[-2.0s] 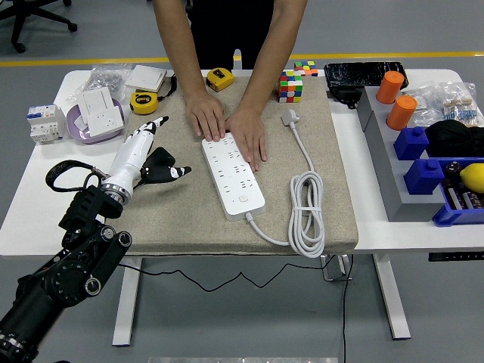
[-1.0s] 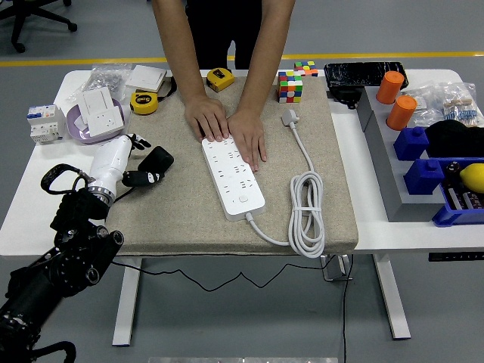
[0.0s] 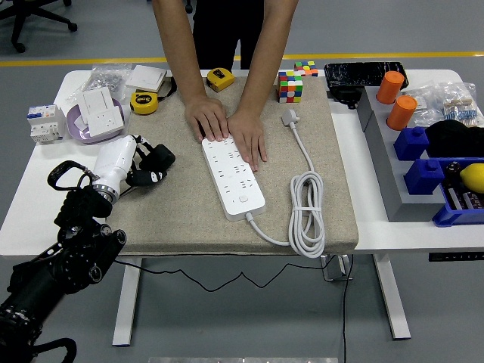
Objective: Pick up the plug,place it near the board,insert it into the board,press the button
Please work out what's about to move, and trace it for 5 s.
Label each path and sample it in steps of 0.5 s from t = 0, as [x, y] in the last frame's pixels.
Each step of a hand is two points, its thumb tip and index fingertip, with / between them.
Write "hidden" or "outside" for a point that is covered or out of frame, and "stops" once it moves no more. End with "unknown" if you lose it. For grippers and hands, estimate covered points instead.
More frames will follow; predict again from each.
black power adapter plug: [157, 160] [191, 156] [218, 158] [210, 166] [210, 167] [207, 169] [207, 172] stops
white and black robot hand: [166, 174]/[154, 152] [198, 171]/[189, 146] [222, 175]/[216, 146] [213, 181]/[209, 154] [213, 183]/[209, 155] [210, 185]/[207, 157] [210, 188]/[207, 160] [213, 189]/[210, 160] [216, 190]/[215, 158] [224, 183]/[218, 148] [228, 163]/[213, 126]

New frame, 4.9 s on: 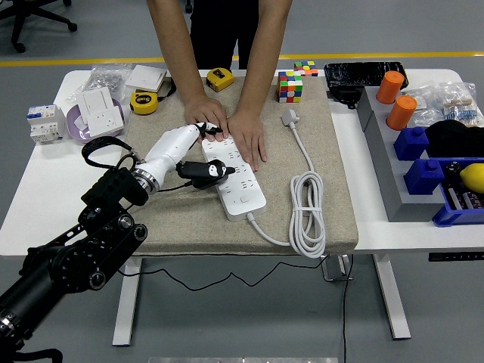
white and black robot hand: [234, 170]/[222, 130] [203, 134]/[180, 107] [207, 173]/[188, 143] [220, 180]/[200, 149] [228, 187]/[211, 157] [232, 193]/[217, 163] [236, 195]/[219, 166] [244, 197]/[225, 166] [259, 203]/[244, 166] [269, 209]/[253, 172] [301, 209]/[290, 174]

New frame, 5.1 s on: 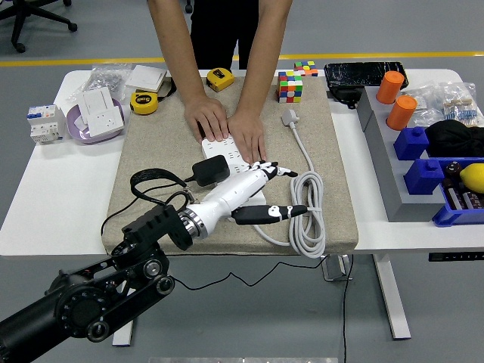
white and black robot hand: [307, 209]/[297, 175] [266, 225]/[265, 198] [241, 223]/[254, 197] [233, 225]/[246, 197] [232, 229]/[247, 200] [234, 222]/[247, 193] [254, 194]/[255, 165] [240, 184]/[217, 137] [221, 216]/[228, 191] [227, 220]/[236, 199] [231, 224]/[242, 194]

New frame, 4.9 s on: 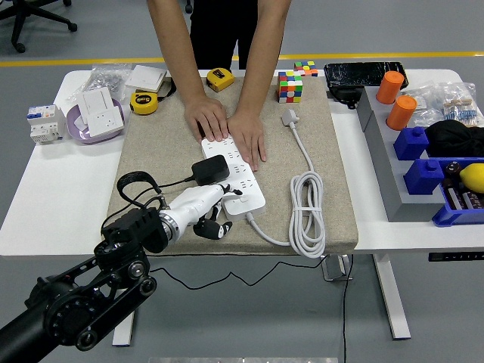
white and black robot hand: [231, 223]/[241, 194] [233, 225]/[244, 196] [234, 228]/[245, 200] [235, 228]/[246, 199] [234, 230]/[247, 199] [245, 222]/[257, 195] [285, 193]/[290, 170] [248, 163]/[235, 132] [228, 173]/[213, 140] [217, 186]/[209, 157] [219, 186]/[209, 157]

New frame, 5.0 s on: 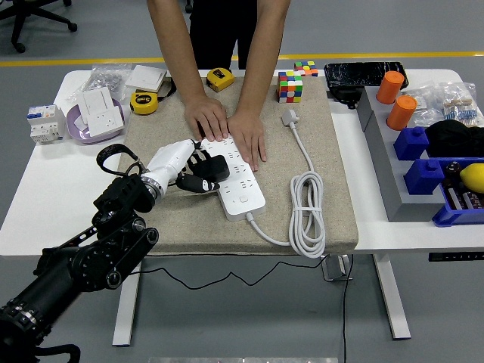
black power adapter plug: [210, 170] [210, 170] [210, 170] [210, 170] [210, 170] [214, 172] [215, 173] [215, 172] [213, 164] [197, 150] [165, 171]
white and black robot hand: [219, 186]/[209, 157] [220, 183]/[209, 157] [221, 183]/[210, 157] [221, 180]/[211, 156] [220, 179]/[210, 156] [225, 180]/[213, 160] [226, 182]/[213, 161] [226, 181]/[213, 160] [224, 172]/[212, 151] [208, 157]/[194, 137] [176, 178]/[163, 159]

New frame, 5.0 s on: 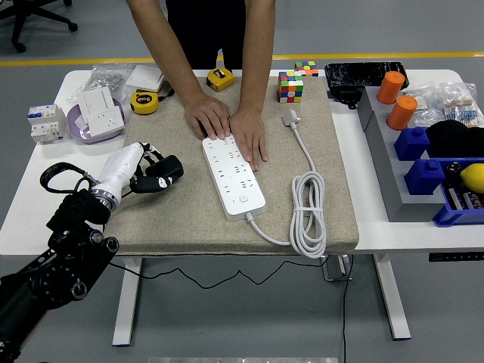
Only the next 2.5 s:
black power adapter plug: [165, 171] [166, 181] stops
white and black robot hand: [176, 178]/[163, 159] [178, 182]/[166, 160] [116, 137]/[115, 124] [65, 114]/[87, 112] [56, 122]/[91, 128] [71, 128]/[91, 129]
human hand on the left: [227, 123]/[228, 135] [211, 60]/[206, 64] outside outside outside outside
human hand on the right: [230, 131]/[248, 160] [244, 3]/[243, 20] [276, 7]/[276, 17] [272, 6]/[275, 10] [237, 1]/[243, 2] outside

